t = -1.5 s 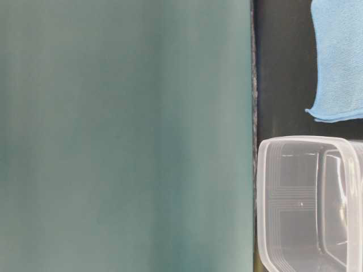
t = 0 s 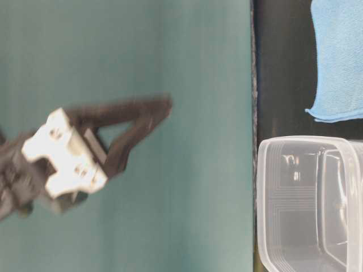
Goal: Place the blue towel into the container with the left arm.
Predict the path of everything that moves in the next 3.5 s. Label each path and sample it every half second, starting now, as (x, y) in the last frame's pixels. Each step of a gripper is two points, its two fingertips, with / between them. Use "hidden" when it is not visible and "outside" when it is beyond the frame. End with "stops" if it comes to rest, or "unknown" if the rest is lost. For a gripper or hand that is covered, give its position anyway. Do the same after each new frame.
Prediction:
blue towel: (341, 60) (341, 60) (341, 60) (322, 49) (232, 90) (170, 186) (228, 211) (289, 215)
robot gripper: (171, 107)/(169, 97) (314, 39)/(310, 31) (359, 35)/(358, 23) (315, 23)/(312, 14) (197, 73)/(193, 66) (139, 186)/(136, 182) (189, 218)/(183, 212) (214, 228)/(202, 214)

